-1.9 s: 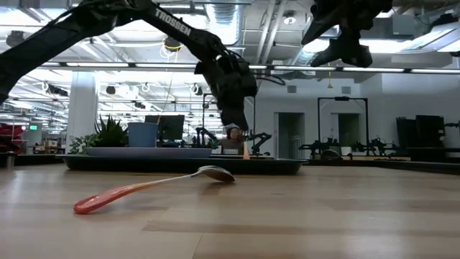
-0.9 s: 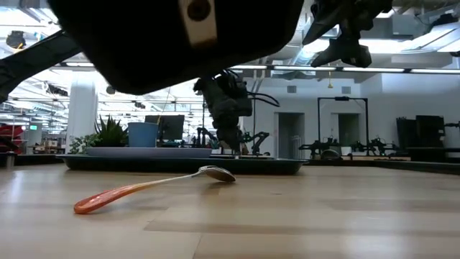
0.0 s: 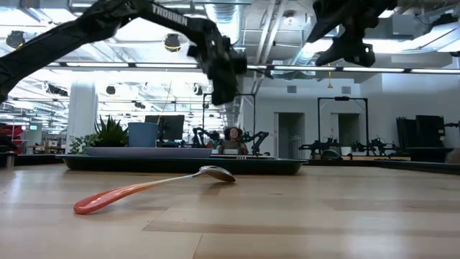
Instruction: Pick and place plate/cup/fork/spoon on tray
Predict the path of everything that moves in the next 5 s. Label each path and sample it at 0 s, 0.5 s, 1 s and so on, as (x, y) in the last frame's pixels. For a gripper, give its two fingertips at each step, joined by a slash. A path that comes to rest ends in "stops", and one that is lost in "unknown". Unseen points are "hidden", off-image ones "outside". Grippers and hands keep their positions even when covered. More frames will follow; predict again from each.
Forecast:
spoon with orange handle: (155, 188) (155, 188) (155, 188) (155, 188) (162, 187) (199, 152) (265, 64) hidden hidden hidden hidden
robot's left gripper: (237, 92)/(237, 86) (199, 77)/(199, 76) (150, 93)/(151, 87) (129, 84)/(130, 78) (122, 81)/(122, 75) (123, 81)/(123, 74) (130, 79)/(131, 73) outside outside outside outside
robot's right gripper: (309, 43)/(318, 66) (354, 54)/(357, 73) (310, 62)/(295, 76) (240, 94)/(219, 101) (219, 160)/(196, 155) (235, 213)/(223, 208) (242, 139)/(241, 139) outside outside outside outside

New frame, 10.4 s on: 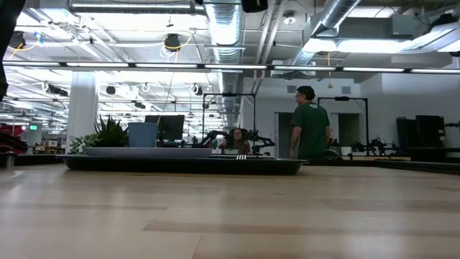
spoon with orange handle: hidden hidden hidden hidden hidden hidden hidden (275, 38) (264, 20) (256, 6) (257, 6)
robot's left gripper: outside outside outside outside outside outside outside (259, 46)/(259, 46) (237, 12)/(237, 12) (239, 7)/(239, 7) (239, 7)/(239, 7)
robot's right gripper: outside outside outside outside outside outside outside outside outside/(331, 12) outside/(295, 14) (279, 5)/(288, 22)

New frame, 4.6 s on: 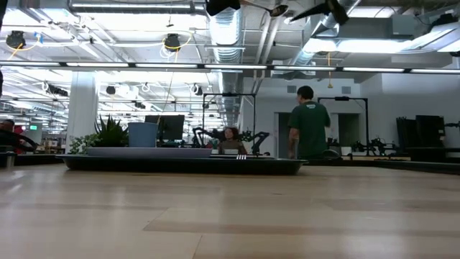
spoon with orange handle: (256, 6) (258, 6) (262, 6) (268, 11) (275, 11) (281, 4) (277, 18) (271, 39) (267, 45) (265, 43) (264, 40)
robot's left gripper: (238, 7)/(238, 7) (239, 7)/(239, 7) (241, 9)/(241, 10) outside (261, 11)/outside (257, 10)/outside (252, 18)/outside (259, 48)/(260, 29) (263, 48)/(264, 30) (263, 51)/(265, 34) (264, 48)/(265, 42)
robot's right gripper: (281, 0)/(293, 21) (276, 7)/(284, 22) (276, 16)/(277, 18) (283, 21)/(283, 21) (285, 12)/(285, 13) (283, 7)/(283, 8) (273, 16)/(274, 17) (266, 38)/(266, 38) (259, 51)/(259, 52) (260, 44)/(260, 44) (259, 42)/(259, 43)

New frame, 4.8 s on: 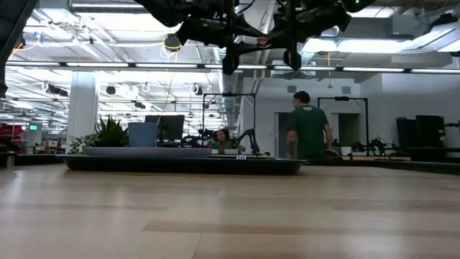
spoon with orange handle: (264, 42) (263, 38) (261, 35) (262, 74) (264, 113) (266, 142) (266, 147) (267, 153) (267, 158) stops
robot's left gripper: (264, 48)/(265, 38) (265, 42)/(265, 42) (267, 43)/(267, 42) (257, 64)/(257, 64) (267, 112)/(267, 112) (269, 137)/(269, 137) (268, 141)/(268, 141) (263, 147)/(265, 145) (264, 109)/(270, 99) outside outside
robot's right gripper: (259, 43)/(259, 44) (259, 42)/(259, 43) (258, 38)/(259, 46) (269, 39)/(273, 56) (299, 29)/(303, 45) (309, 26)/(313, 40) (308, 27)/(312, 41) (308, 27)/(312, 41) (308, 16)/(311, 30) outside outside/(329, 2)

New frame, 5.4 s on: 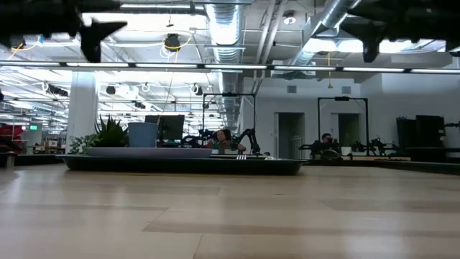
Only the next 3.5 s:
robot's left gripper: (130, 20)/(125, 4) (132, 70)/(131, 56) (130, 67)/(128, 53) (129, 78)/(128, 65) stops
robot's right gripper: (346, 8)/(339, 24) (371, 20)/(358, 36) (379, 18)/(364, 34) (379, 32)/(363, 48) (377, 50)/(363, 65) stops

